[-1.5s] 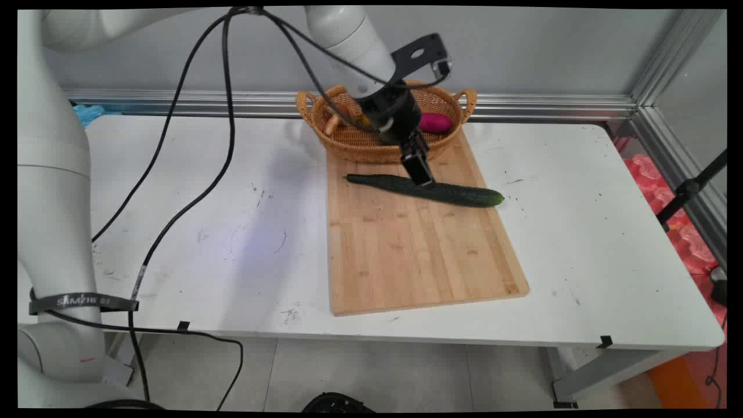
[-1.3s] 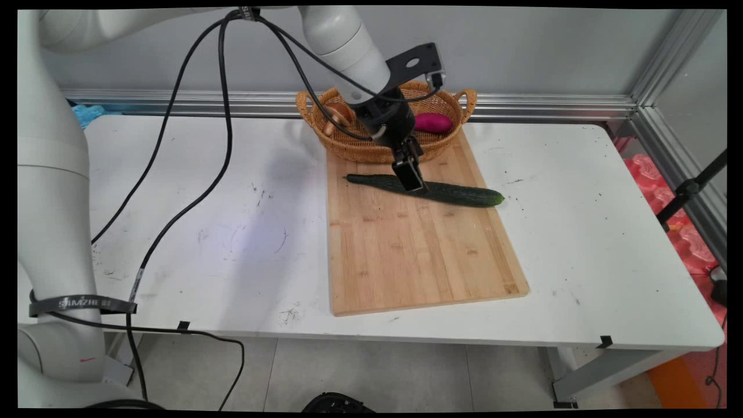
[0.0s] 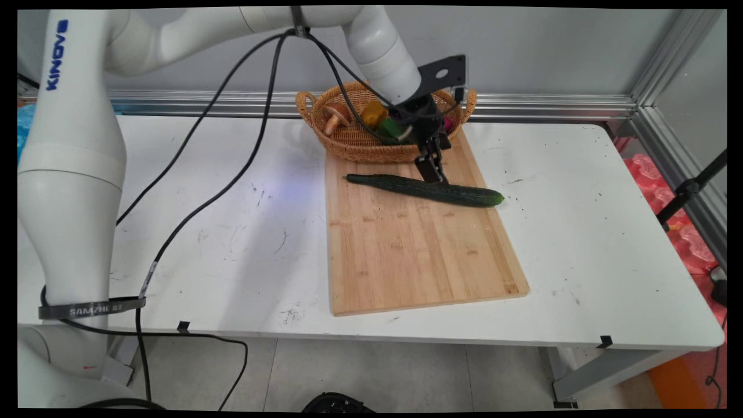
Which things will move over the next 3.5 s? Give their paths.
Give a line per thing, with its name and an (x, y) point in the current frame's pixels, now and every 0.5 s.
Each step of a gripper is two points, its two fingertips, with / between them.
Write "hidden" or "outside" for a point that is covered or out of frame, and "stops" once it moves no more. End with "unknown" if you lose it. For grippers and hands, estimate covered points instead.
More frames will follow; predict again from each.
green cucumber: (426, 190) (426, 190) (426, 190) (428, 190) (439, 172) (446, 128) (431, 96) (410, 85)
black robot gripper: (439, 187)/(439, 164) (439, 194)/(436, 170) (438, 201)/(435, 180) (440, 202)/(438, 185) (452, 182)/(449, 167) (460, 137)/(456, 123) (446, 103)/(441, 89) (425, 89)/(420, 75)

